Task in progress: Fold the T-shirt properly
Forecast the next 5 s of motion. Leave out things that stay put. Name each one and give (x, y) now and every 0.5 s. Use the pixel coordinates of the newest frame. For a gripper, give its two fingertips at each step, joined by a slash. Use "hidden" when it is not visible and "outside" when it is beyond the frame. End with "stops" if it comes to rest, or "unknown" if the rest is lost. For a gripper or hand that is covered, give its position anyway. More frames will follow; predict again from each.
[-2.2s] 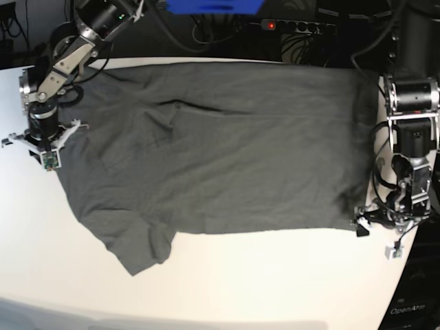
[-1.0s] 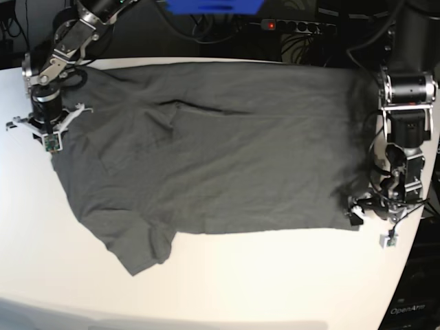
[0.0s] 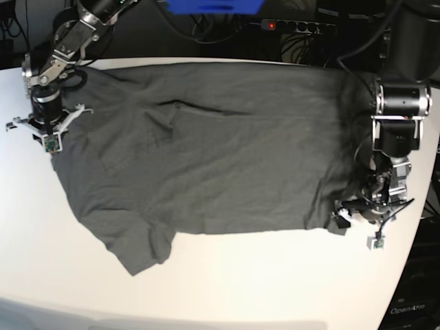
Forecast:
robot's left gripper: (364, 221)/(338, 223) (359, 222)/(333, 223) (360, 222)/(334, 223) (351, 222)/(346, 222) (352, 222)/(350, 222) (355, 217)/(354, 217) (356, 215)/(354, 215) stops
robot's right gripper: (53, 153)/(52, 153) (59, 158)/(58, 158) (63, 161)/(62, 161) (63, 161)/(63, 161) (64, 162)/(63, 162) (70, 212)/(69, 213) (90, 232)/(90, 232) (101, 240)/(101, 241) (105, 247)/(85, 255) (100, 253)/(77, 258) (112, 238)/(90, 241)

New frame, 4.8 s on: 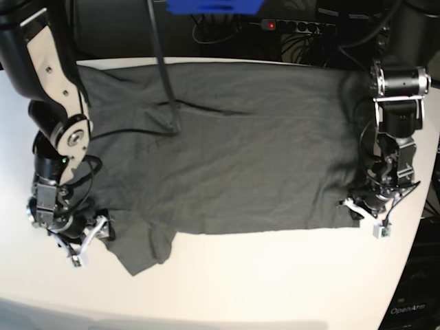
robot's left gripper: (356, 214)/(354, 214) (356, 211)/(354, 211) (356, 210)/(354, 211) (356, 210)/(354, 210) (357, 210)/(356, 210) (357, 210)/(356, 210) (357, 209)/(356, 210) (357, 210)/(356, 210) (357, 210)/(356, 210) (360, 210)/(358, 210) (364, 203)/(363, 203)
robot's right gripper: (111, 238)/(88, 242) (104, 229)/(81, 232) (98, 233)/(76, 236) (102, 223)/(80, 226) (103, 221)/(81, 224) (104, 221)/(82, 225) (109, 220)/(87, 223) (103, 220)/(91, 221) (98, 220)/(96, 220) (90, 215)/(89, 216) (89, 216)/(87, 216)

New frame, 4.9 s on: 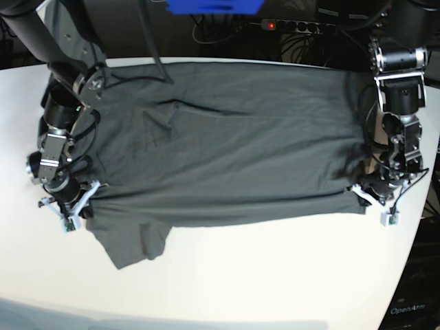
dark grey T-shirt: (208, 148) (208, 143) (208, 138) (208, 133) (208, 128) (207, 119) (199, 113) (197, 111) (195, 108) stops
robot's left gripper: (365, 204)/(363, 204) (357, 210)/(356, 210) (353, 210)/(351, 209) (369, 194)/(367, 194) (364, 196)/(362, 196) (386, 173)/(384, 173) (388, 152)/(387, 152) (390, 143)/(388, 144) stops
robot's right gripper: (89, 216)/(87, 216) (88, 216)/(86, 217) (74, 207)/(72, 208) (68, 188)/(66, 189) (60, 173)/(58, 174) (56, 154)/(54, 155) (42, 133)/(40, 133) (47, 120)/(45, 120) (40, 107)/(38, 107) (48, 88)/(45, 88) (59, 80)/(57, 80)

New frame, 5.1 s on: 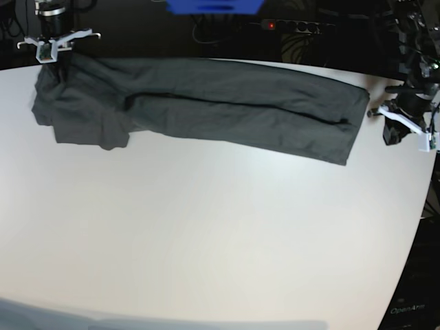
dark grey T-shirt: (195, 105) (195, 105) (195, 105) (195, 105) (194, 106) (194, 108) (197, 109) (202, 110) (206, 110) stops
robot's left gripper: (389, 144)/(387, 144) (388, 144)/(386, 144) (373, 142)/(371, 142) (337, 153)/(336, 152) (322, 148)/(320, 148) (321, 158)/(319, 158) (331, 153)/(329, 153) (344, 148)/(342, 148) (344, 148)/(342, 148) (344, 147)/(342, 147) (345, 144)/(343, 144)
robot's right gripper: (59, 80)/(57, 80) (59, 80)/(57, 80) (68, 80)/(47, 80) (64, 79)/(43, 79) (39, 89)/(27, 88) (25, 98)/(24, 98) (37, 108)/(36, 108) (36, 106)/(35, 106) (50, 96)/(49, 96) (63, 94)/(63, 94) (57, 108)/(56, 108)

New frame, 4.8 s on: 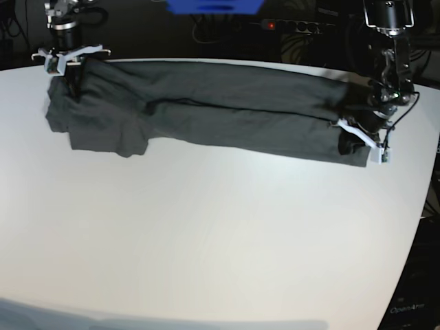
robot's right gripper: (69, 95)/(69, 95) (45, 121)/(44, 121) (25, 131)/(24, 131) (40, 118)/(32, 118) (58, 119)/(40, 119) (62, 113)/(44, 113) (68, 106)/(50, 110) (75, 107)/(57, 113) (76, 114)/(59, 121) (76, 111)/(59, 118) (72, 114)/(58, 120)

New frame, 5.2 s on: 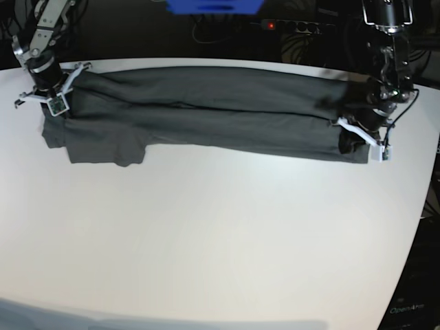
robot's right gripper: (65, 116)/(65, 117) (62, 117)/(62, 117) (62, 107)/(62, 107) (60, 94)/(59, 94) (55, 80)/(54, 81) (56, 77)/(55, 77) (60, 68)/(51, 71) (35, 75)/(23, 76) (32, 90)/(32, 90) (54, 102)/(54, 102) (67, 94)/(67, 94)

